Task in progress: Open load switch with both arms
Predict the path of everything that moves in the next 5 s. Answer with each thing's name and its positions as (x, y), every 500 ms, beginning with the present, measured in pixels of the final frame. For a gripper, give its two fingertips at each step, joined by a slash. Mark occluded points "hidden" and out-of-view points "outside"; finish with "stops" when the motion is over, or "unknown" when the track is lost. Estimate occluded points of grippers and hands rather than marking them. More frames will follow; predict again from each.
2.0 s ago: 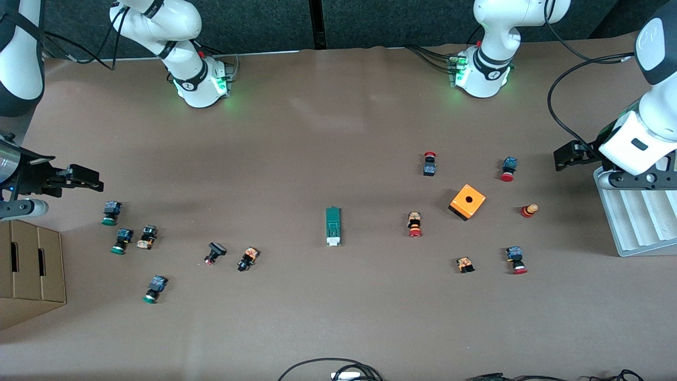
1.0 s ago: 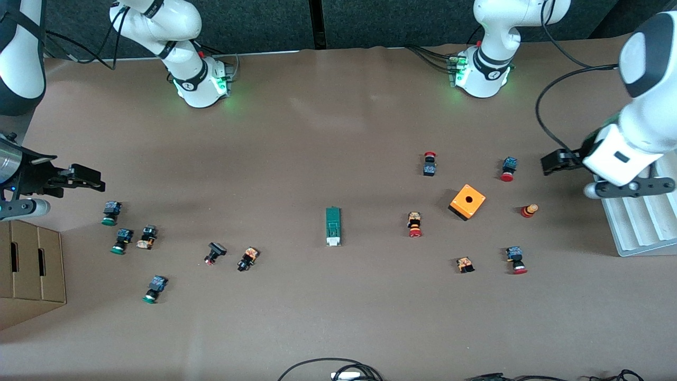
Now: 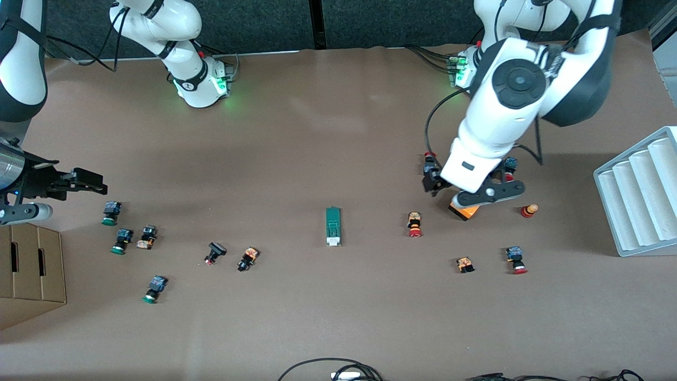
robot's left gripper: (434, 194)/(471, 186) (384, 204)/(418, 194) (349, 210)/(382, 202) (325, 208)/(355, 200) (318, 212)/(346, 205) (316, 216)/(343, 211) stops
robot's right gripper: (68, 196)/(105, 191) (70, 199)/(107, 194) (78, 202)/(113, 197) (93, 212)/(127, 206) (97, 213)/(131, 206) (100, 213)/(134, 206) (104, 213)/(138, 205) (103, 214)/(137, 205) (121, 222)/(150, 204) (151, 234)/(176, 209) (197, 249)/(218, 220)

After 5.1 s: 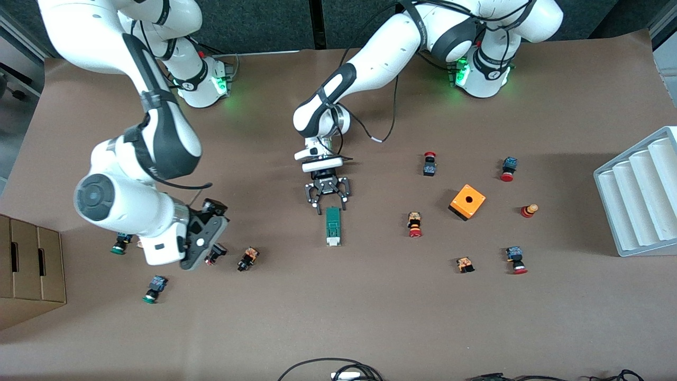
robot's right gripper: (206, 249)/(226, 220) (242, 254)/(256, 225) (263, 264)/(273, 234) (299, 252)/(303, 223) (316, 252)/(318, 224) (323, 255)/(325, 228) (333, 251)/(335, 224) stops

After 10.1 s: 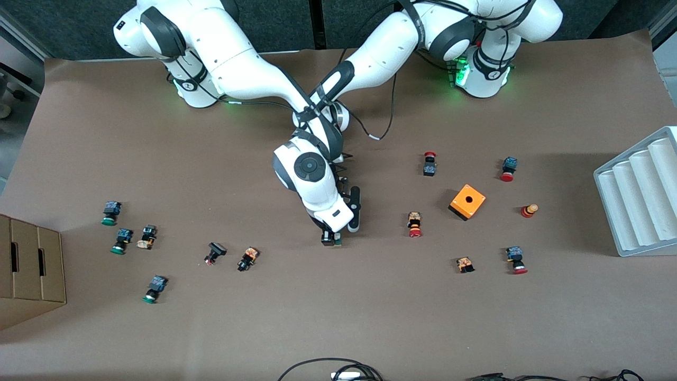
robot's right gripper: (333, 241)/(334, 223) (333, 238)/(334, 220) (333, 232)/(334, 215) (332, 229)/(333, 213) (332, 226)/(333, 211) (335, 221)/(335, 207) stops

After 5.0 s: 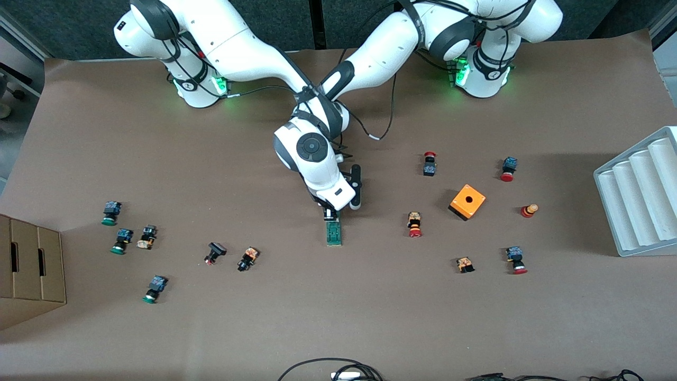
robot's right gripper: (334, 216)/(335, 204) (334, 216)/(334, 204) (334, 216)/(334, 204) (335, 215)/(335, 204) (335, 216)/(336, 204) (336, 216)/(337, 202) (338, 218)/(340, 194) (328, 216)/(334, 188) (325, 205)/(336, 176) (315, 202)/(337, 176) (296, 198)/(325, 178)

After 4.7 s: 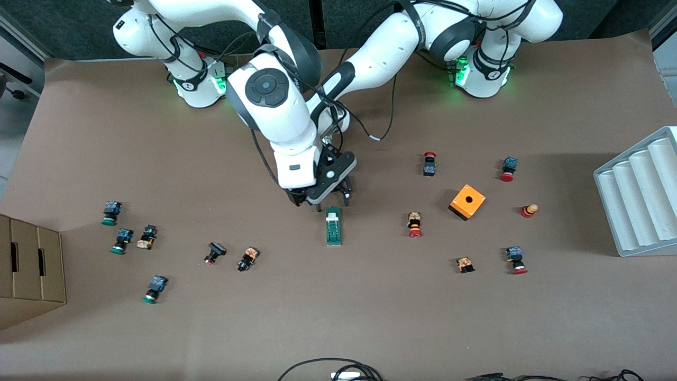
robot's left gripper: (320, 213)/(345, 208) (321, 212)/(347, 205) (323, 207)/(348, 199) (322, 200)/(347, 193) (326, 198)/(351, 192) (332, 194)/(358, 193) (348, 194)/(378, 199) (376, 200)/(411, 209) (408, 198)/(447, 206) (465, 211)/(507, 216) (517, 194)/(562, 201)
robot's right gripper: (310, 202)/(335, 177) (285, 197)/(317, 180) (232, 208)/(269, 196) (190, 202)/(228, 194) (145, 200)/(183, 197) (115, 202)/(153, 203) (113, 200)/(151, 201) (88, 203)/(127, 202) (57, 202)/(95, 205) (65, 188)/(102, 191) (68, 180)/(105, 183)

